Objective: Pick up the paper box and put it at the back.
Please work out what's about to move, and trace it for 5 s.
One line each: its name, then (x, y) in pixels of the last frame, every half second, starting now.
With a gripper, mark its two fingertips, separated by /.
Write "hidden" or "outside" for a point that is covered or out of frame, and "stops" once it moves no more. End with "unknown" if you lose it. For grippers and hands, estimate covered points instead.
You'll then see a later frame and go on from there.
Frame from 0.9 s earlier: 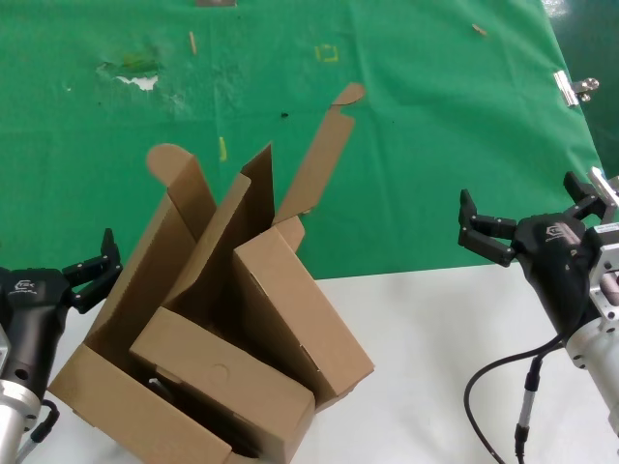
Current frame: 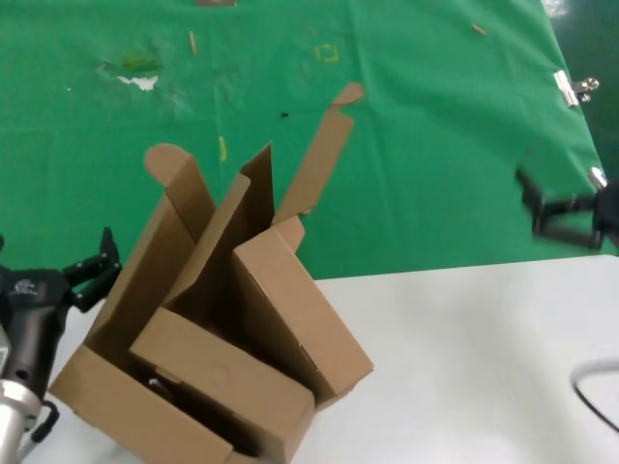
brown cardboard box with open lid: (302, 273) (302, 273) (300, 271) (299, 271) (286, 277) (335, 258) (413, 223) (483, 143) (536, 112) (552, 136) (464, 166)
robot's left gripper: outside/(102, 234) outside/(102, 234) (26, 225)/(77, 224) (44, 221)/(61, 221) (49, 221)/(56, 221) stops
robot's right gripper: (512, 189)/(617, 124) outside/(454, 373) outside/(385, 380) (352, 414)/(363, 352) (338, 410)/(341, 388) (342, 409)/(344, 400) (376, 350)/(378, 344) (433, 272)/(436, 266) (514, 239)/(517, 233) (558, 258)/(560, 252) (468, 271)/(469, 266)

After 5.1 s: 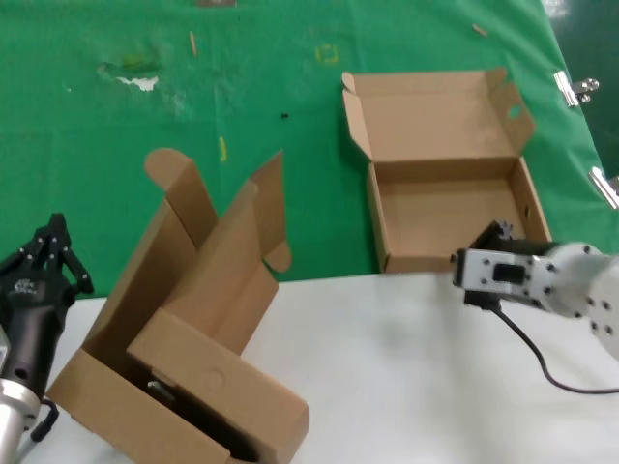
brown cardboard box with open lid: (447, 172) (443, 155) (445, 159) stops
robot's left gripper: (49, 221)/(56, 221) (49, 221)/(56, 221) (49, 221)/(56, 221) (49, 221)/(56, 221) (49, 221)/(56, 221) (46, 221)/(59, 221) (33, 223)/(71, 222) (9, 230)/(91, 228) outside/(100, 233) outside/(104, 235) outside/(104, 235)
robot's right gripper: (459, 264)/(460, 259) (448, 246)/(448, 242) (460, 246)/(460, 240) (489, 237)/(492, 220) (527, 200)/(564, 144) (522, 191)/(601, 108) (489, 190)/(587, 108) (474, 184)/(580, 117) (470, 183)/(578, 137) (471, 194)/(577, 169) (472, 201)/(575, 183)

